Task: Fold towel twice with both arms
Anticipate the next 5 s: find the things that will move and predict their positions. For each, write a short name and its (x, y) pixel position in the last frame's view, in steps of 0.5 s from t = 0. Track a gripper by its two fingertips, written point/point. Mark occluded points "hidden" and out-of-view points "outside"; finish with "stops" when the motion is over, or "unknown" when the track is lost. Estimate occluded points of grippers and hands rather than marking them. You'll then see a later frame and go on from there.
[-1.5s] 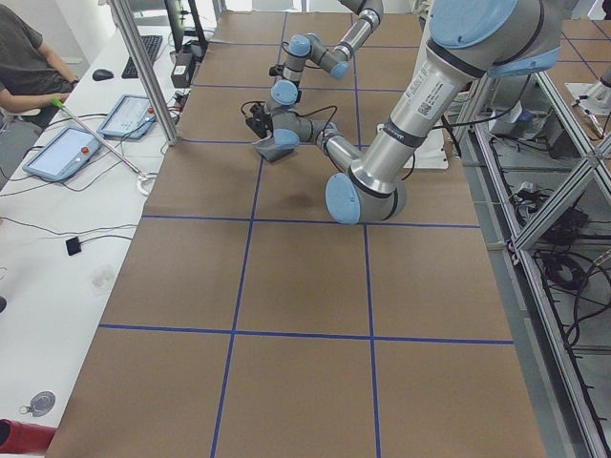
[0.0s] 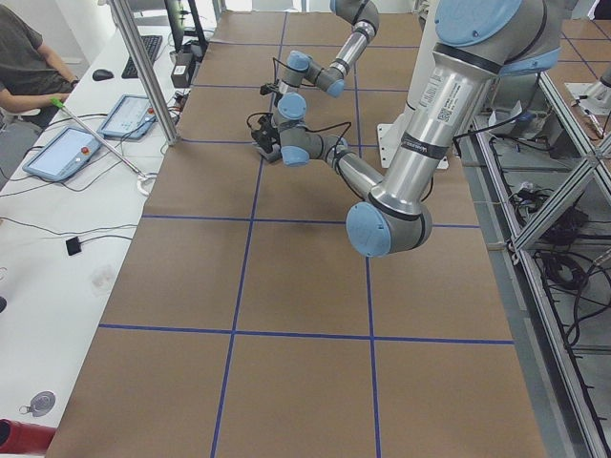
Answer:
robot's right gripper: (270, 135)/(277, 131) (269, 138)/(274, 135) (269, 137)/(272, 135) (269, 137)/(272, 135) (270, 136)/(271, 136) (268, 133)/(268, 133) (271, 132)/(271, 132) (276, 135)/(276, 135) (277, 134)/(277, 134) (278, 133)/(280, 132) (279, 124)/(283, 122)

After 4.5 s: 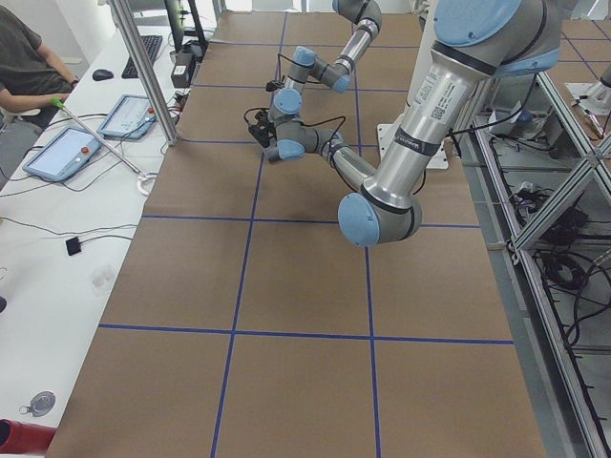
robot's left gripper: (277, 144)/(261, 126) (271, 139)/(256, 121) (270, 143)/(257, 125) (278, 148)/(266, 130) (281, 149)/(269, 132) (284, 148)/(271, 130) (288, 148)/(276, 130) (276, 155)/(264, 135) (257, 206)/(252, 182) (238, 266)/(244, 243) (242, 294)/(250, 265)
robot's right gripper: (278, 133)/(280, 132) (279, 122)/(284, 120) (276, 102)/(285, 99) (275, 99)/(284, 97) (275, 99)/(284, 97) (274, 100)/(284, 97) (274, 99)/(283, 97) (267, 87)/(275, 84) (266, 60)/(271, 55) (279, 39)/(280, 32) (289, 30)/(289, 23)

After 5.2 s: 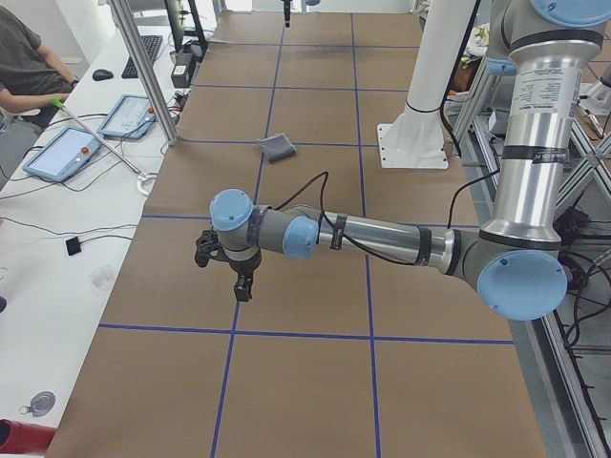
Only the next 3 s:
robot's left gripper: (248, 296)/(255, 266) (258, 296)/(262, 264) (268, 301)/(271, 269) (269, 303)/(272, 271) (266, 303)/(270, 271) (268, 313)/(270, 280) (269, 318)/(270, 284)

